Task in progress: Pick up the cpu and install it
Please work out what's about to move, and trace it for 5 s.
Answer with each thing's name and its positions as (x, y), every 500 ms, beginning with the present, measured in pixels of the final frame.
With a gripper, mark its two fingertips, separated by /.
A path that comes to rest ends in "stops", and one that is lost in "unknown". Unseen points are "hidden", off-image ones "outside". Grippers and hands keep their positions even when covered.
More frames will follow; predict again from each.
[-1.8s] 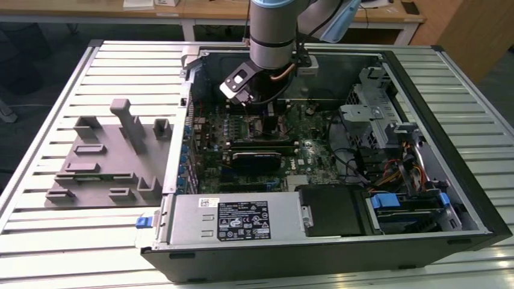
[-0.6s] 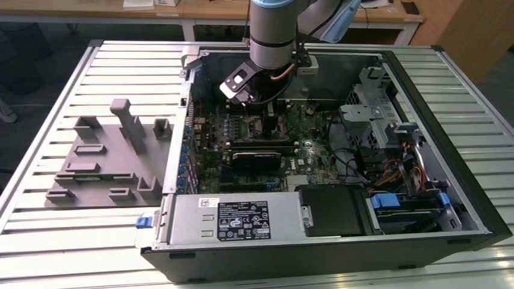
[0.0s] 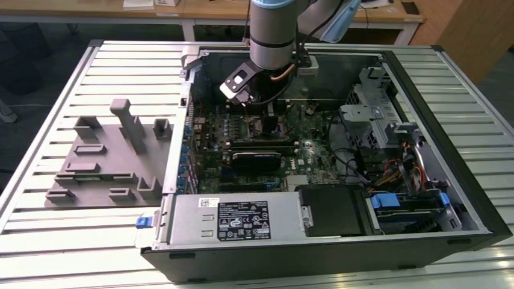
gripper: (266, 135)/(265, 121) (266, 135)/(265, 120) (267, 133)/(265, 118) (267, 131)/(265, 115) (267, 129)/(265, 113) (268, 127)/(266, 111) (268, 126)/(266, 110) (268, 126)/(266, 110) (267, 124)/(266, 114) (267, 121)/(266, 117) (267, 119)/(267, 119)

